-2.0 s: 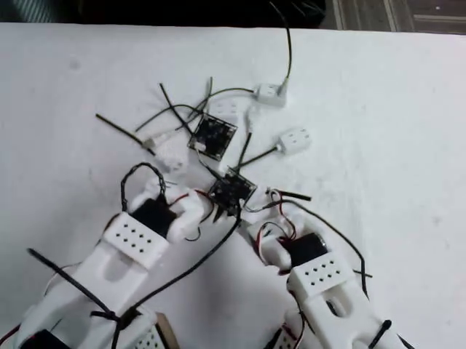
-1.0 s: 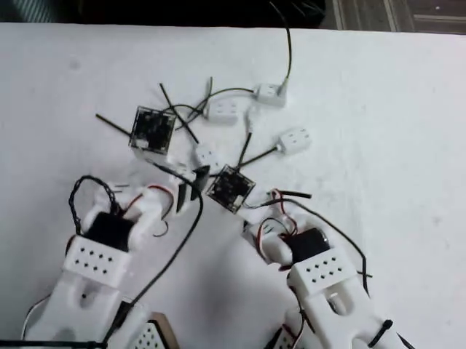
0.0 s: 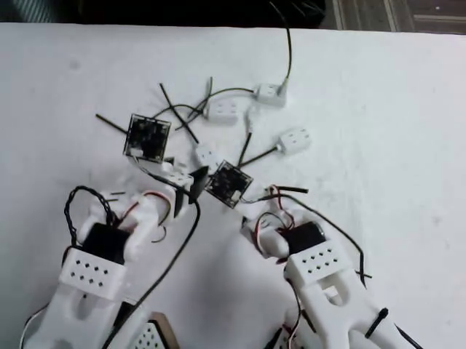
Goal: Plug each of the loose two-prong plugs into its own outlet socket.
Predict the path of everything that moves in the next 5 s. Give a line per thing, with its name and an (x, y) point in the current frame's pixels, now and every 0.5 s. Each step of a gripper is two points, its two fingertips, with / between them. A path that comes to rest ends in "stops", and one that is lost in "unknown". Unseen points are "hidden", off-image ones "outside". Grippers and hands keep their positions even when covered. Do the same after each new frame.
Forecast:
left gripper: (208, 167)/(173, 158) (208, 167)/(173, 158) (208, 167)/(173, 158) (207, 166)/(172, 157) (201, 163)/(166, 156) (201, 163)/(166, 156) (201, 163)/(166, 156) (201, 163)/(166, 156) (172, 153)/(136, 151) (153, 170)/(117, 169) (138, 194)/(102, 192)
right gripper: (243, 217)/(258, 206) (245, 215)/(260, 204) (245, 214)/(260, 203) (247, 215)/(261, 203) (255, 216)/(271, 206) (258, 218)/(274, 208) (253, 217)/(269, 207) (251, 216)/(267, 206) (265, 200)/(282, 192) (296, 164)/(314, 159) (329, 124)/(348, 122)

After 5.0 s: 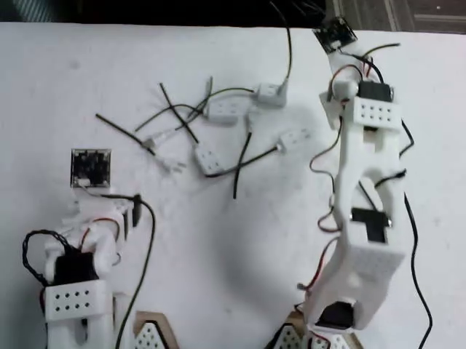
white outlet socket with black cord: (294, 141) (294, 141) (294, 141) (294, 141) (294, 141) (294, 141) (294, 143) (291, 144) hidden hidden (213, 221)
white two-prong plug with black cord: (252, 119) (252, 119) (252, 119) (252, 119) (252, 119) (252, 119) hidden hidden hidden (252, 130) (252, 130)
left gripper: (138, 194)/(102, 192) (138, 194)/(102, 192) (138, 185)/(100, 186) (156, 185)/(128, 172) (204, 173)/(183, 151) (240, 174)/(227, 148) (253, 174)/(244, 150) (255, 173)/(248, 154) (247, 179)/(243, 165) (230, 202)/(227, 192) (183, 235)/(180, 227)
right gripper: (329, 124)/(348, 122) (318, 116)/(339, 113) (315, 116)/(345, 113) (310, 158)/(341, 157) (315, 200)/(344, 201) (320, 197)/(349, 201) (328, 196)/(356, 203) (341, 197)/(367, 207) stops

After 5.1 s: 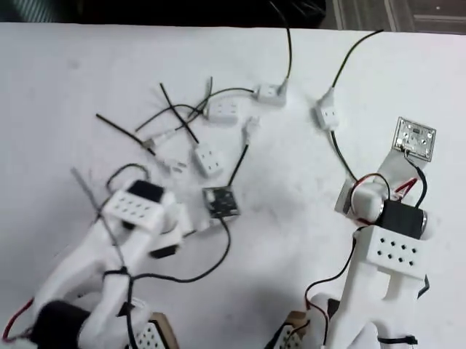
white outlet socket with black cord: (213, 221) (208, 221) (208, 221) (208, 221) (208, 224) hidden (217, 236) (219, 234) hidden hidden hidden
left gripper: (173, 241)/(170, 233) (162, 241)/(159, 234) (166, 234)/(140, 184) (188, 241)/(165, 204) (201, 258)/(186, 229) (210, 258)/(188, 212) (210, 254)/(194, 220) (213, 247)/(202, 226) (209, 242)/(199, 224) (204, 237)/(194, 221) (199, 233)/(189, 218)

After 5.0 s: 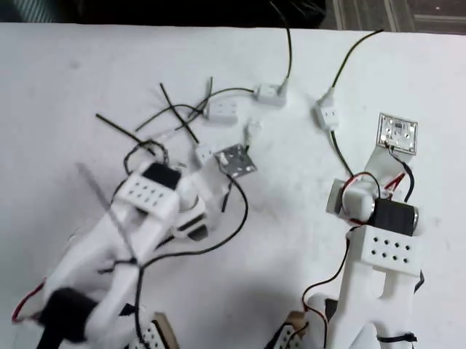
white two-prong plug with black cord: (252, 130) (252, 130) (252, 130) hidden hidden hidden (267, 190) (291, 204) (299, 203) stops
left gripper: (199, 233)/(189, 218) (159, 222)/(146, 211) (124, 221)/(111, 214) (125, 220)/(113, 215) (125, 217)/(114, 212) stops
right gripper: (334, 198)/(362, 205) (312, 196)/(341, 198) (263, 182)/(291, 176) (233, 158)/(260, 152) (234, 160)/(255, 157) (250, 168)/(260, 167) (283, 193)/(290, 187) (315, 200)/(321, 196) (301, 185)/(326, 192) (293, 192)/(323, 197) (292, 196)/(317, 208)

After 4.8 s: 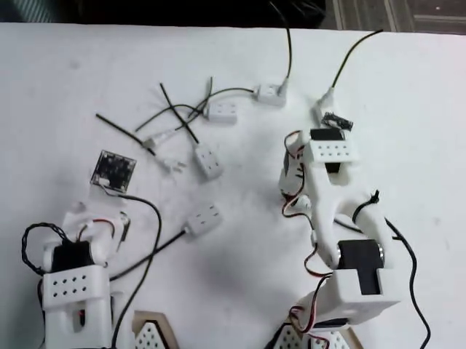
white two-prong plug with black cord: (299, 201) (300, 200) (300, 198) (300, 198) (301, 196) (301, 197) (295, 206) (285, 220) (294, 218) (298, 217) (299, 217)
right gripper: (289, 198)/(316, 208) (296, 195)/(319, 209) (301, 192)/(322, 210) (302, 190)/(319, 211) (300, 189)/(315, 209) (299, 189)/(312, 206) (293, 197)/(305, 208) (284, 212)/(297, 213) (288, 208)/(299, 202) (290, 211)/(302, 203) (292, 216)/(305, 208)

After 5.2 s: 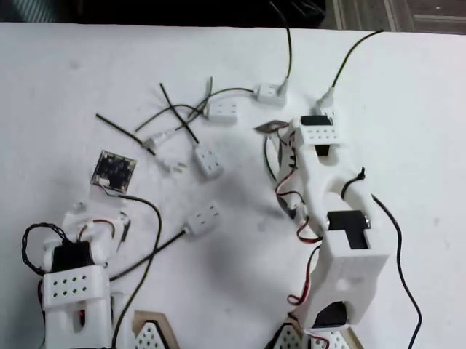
white two-prong plug with black cord: (300, 217) (300, 217) (303, 220) (302, 219) (288, 212) (243, 207) (219, 208) (213, 207) (214, 208) (214, 205) (213, 201)
right gripper: (293, 217)/(306, 209) (293, 217)/(306, 209) (294, 220)/(307, 212) (294, 220)/(306, 212) (283, 216)/(294, 208) (236, 207)/(248, 200) (208, 204)/(221, 195) (202, 201)/(214, 193) (204, 203)/(216, 195) (204, 200)/(216, 192) (203, 196)/(215, 188)

